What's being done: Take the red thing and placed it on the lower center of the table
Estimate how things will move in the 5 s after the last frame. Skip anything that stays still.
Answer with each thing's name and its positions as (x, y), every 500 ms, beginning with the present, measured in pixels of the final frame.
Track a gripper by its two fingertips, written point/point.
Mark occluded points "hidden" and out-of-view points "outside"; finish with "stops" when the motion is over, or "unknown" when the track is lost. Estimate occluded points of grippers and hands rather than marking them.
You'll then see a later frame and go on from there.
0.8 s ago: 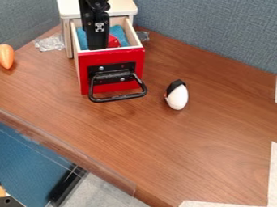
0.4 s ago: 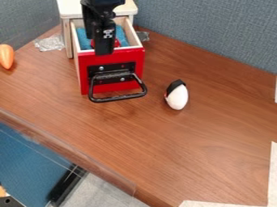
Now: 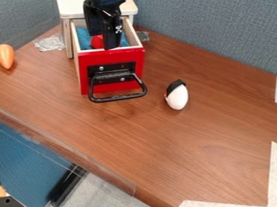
red hexagonal block: (106, 43) (106, 43) (106, 43) (106, 43) (106, 43) (106, 43) (114, 47) (124, 60) (130, 107) (126, 134) (126, 135)
black robot gripper: (96, 35)/(112, 48) (98, 30)/(116, 42) (99, 29)/(117, 40) (98, 33)/(116, 44) (99, 36)/(115, 46) (99, 38)/(114, 46) (106, 41)/(122, 50) (116, 53)/(132, 63) (123, 102)/(136, 112) (122, 130)/(133, 143) (113, 106)/(126, 121)

